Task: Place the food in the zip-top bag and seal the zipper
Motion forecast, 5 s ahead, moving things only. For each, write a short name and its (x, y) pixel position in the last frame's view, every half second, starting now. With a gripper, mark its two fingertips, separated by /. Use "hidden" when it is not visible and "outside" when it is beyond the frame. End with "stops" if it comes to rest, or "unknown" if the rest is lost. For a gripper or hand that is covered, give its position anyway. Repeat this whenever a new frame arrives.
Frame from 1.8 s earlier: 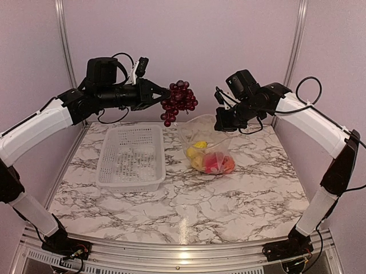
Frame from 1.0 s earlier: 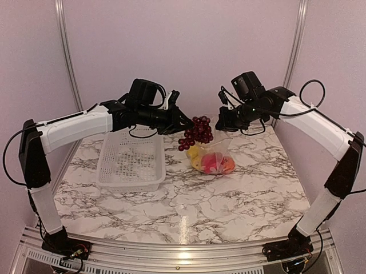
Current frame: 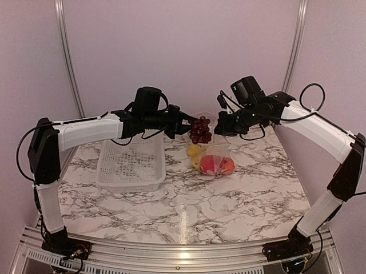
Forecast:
bunch of dark red grapes: (200, 130) (204, 151) (204, 154) (204, 164) (204, 163) (203, 162) (202, 162) (202, 164) (203, 165) (204, 163) (205, 168)
clear zip-top bag: (208, 145) (206, 147) (206, 150) (207, 157) (207, 155) (206, 154) (205, 156) (204, 160) stops
yellow toy lemon: (195, 151) (195, 154) (197, 152) (193, 170) (192, 170) (190, 169) (188, 167) (186, 166) (184, 165) (183, 166) (184, 170)
pale yellow toy fruit: (199, 163) (200, 166) (200, 167) (198, 182) (198, 181) (197, 181) (194, 180) (190, 178) (188, 178) (186, 180) (186, 185)
red toy fruit: (211, 164) (214, 168) (216, 168) (217, 181) (216, 178) (215, 178) (211, 179) (207, 182) (204, 184) (207, 182) (209, 185)
orange toy fruit: (226, 166) (228, 163) (228, 163) (229, 179) (229, 179) (229, 179) (226, 181) (222, 183) (220, 185) (216, 184) (217, 183)
robot's left gripper: (195, 127)/(197, 120) (195, 121)/(200, 104) (157, 108)/(167, 106) (162, 145)/(169, 155) (176, 154)/(181, 164) (181, 144)/(183, 148) (180, 141)/(180, 141) (183, 141)/(183, 141) (182, 142)/(182, 142) (182, 140)/(182, 140) (165, 143)/(172, 151)
robot's right gripper: (215, 131)/(215, 132) (217, 130)/(217, 130) (214, 135)/(214, 135) (217, 136)/(217, 136) (216, 131)/(216, 130) (215, 129)/(215, 129) (207, 117)/(211, 117) (195, 125)/(199, 123) (188, 145)/(197, 141) (190, 144)/(192, 143) (194, 151)/(194, 151)

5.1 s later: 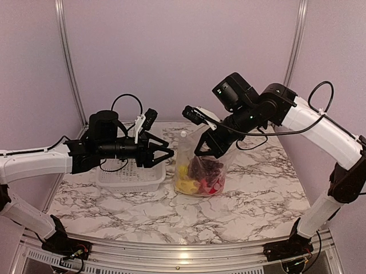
bunch of dark red grapes: (205, 169) (204, 170) (205, 167) (205, 166) (205, 166) (205, 166) (204, 165) (196, 164) (193, 169) (192, 174) (192, 174)
clear zip-top bag: (202, 162) (202, 163) (203, 160) (204, 159) (204, 159) (204, 159) (202, 159) (195, 158) (192, 165) (192, 169) (192, 169)
yellow toy lemon: (184, 171) (184, 172) (183, 171) (184, 170) (184, 170) (184, 170) (183, 170) (174, 168) (171, 174) (168, 176) (168, 176)
pale yellow toy fruit: (186, 186) (186, 188) (185, 186) (186, 186) (186, 186) (186, 186) (184, 185) (177, 185) (174, 191) (171, 192) (171, 192)
red toy fruit: (209, 186) (209, 187) (208, 185) (208, 184) (208, 184) (208, 184) (207, 183) (199, 182) (196, 187) (192, 192) (192, 192)
orange toy fruit: (217, 183) (216, 184) (216, 184) (216, 184) (216, 184) (216, 184) (214, 184) (205, 185) (202, 188) (200, 191) (200, 191)
robot's left gripper: (168, 145)/(173, 154) (180, 142)/(184, 150) (186, 138)/(188, 143) (184, 132)/(185, 134) (184, 132)/(185, 133) (184, 135)/(185, 137) (186, 136)/(186, 136) (178, 136)/(178, 136) (169, 145)/(169, 145) (165, 150)/(165, 150) (167, 150)/(167, 150)
robot's right gripper: (195, 154)/(196, 154) (195, 155)/(195, 155) (200, 141)/(200, 141) (201, 140)/(201, 140) (200, 140)/(200, 140) (200, 139)/(200, 139) (200, 139)/(200, 139) (192, 128)/(196, 125) (180, 131)/(186, 122) (164, 136)/(168, 123) (162, 139)/(165, 128)

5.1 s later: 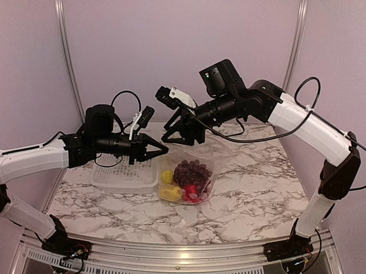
bunch of dark red grapes: (192, 174) (192, 174) (193, 174) (193, 174) (193, 174) (192, 175) (190, 174) (187, 176) (185, 178) (182, 178) (181, 175)
clear zip-top bag: (192, 170) (192, 170) (192, 170) (192, 170) (192, 170) (192, 170) (188, 169) (183, 170) (181, 170) (179, 170) (179, 166)
yellow toy lemon: (168, 176) (168, 176) (168, 175) (168, 175) (168, 175) (167, 176) (165, 176) (162, 176) (160, 176) (159, 174) (159, 170)
pale yellow toy fruit: (171, 192) (171, 192) (170, 191) (170, 191) (170, 191) (170, 192) (169, 191) (166, 192) (164, 192) (161, 190) (160, 185)
red toy fruit: (192, 192) (192, 192) (192, 192) (192, 192) (192, 192) (191, 193) (189, 192) (184, 193) (181, 195) (178, 194) (178, 190)
orange toy fruit: (200, 191) (200, 191) (200, 191) (200, 191) (200, 191) (200, 191) (200, 192) (199, 195) (198, 197) (196, 197) (194, 197)
robot's left gripper: (167, 150)/(167, 150) (168, 149)/(168, 149) (169, 148)/(169, 148) (170, 147)/(170, 148) (171, 145)/(171, 145) (168, 145)/(168, 145) (158, 144)/(158, 145) (148, 146)/(148, 146) (145, 145)/(145, 145) (143, 143)/(143, 143) (147, 136)/(147, 136)
robot's right gripper: (163, 140)/(165, 129) (164, 144)/(167, 135) (166, 143)/(167, 138) (167, 141)/(167, 139) (167, 140)/(168, 139) (173, 142)/(173, 140) (188, 146)/(188, 144) (201, 152)/(202, 150) (213, 158)/(214, 156) (213, 163)/(218, 147) (182, 120)/(190, 107)

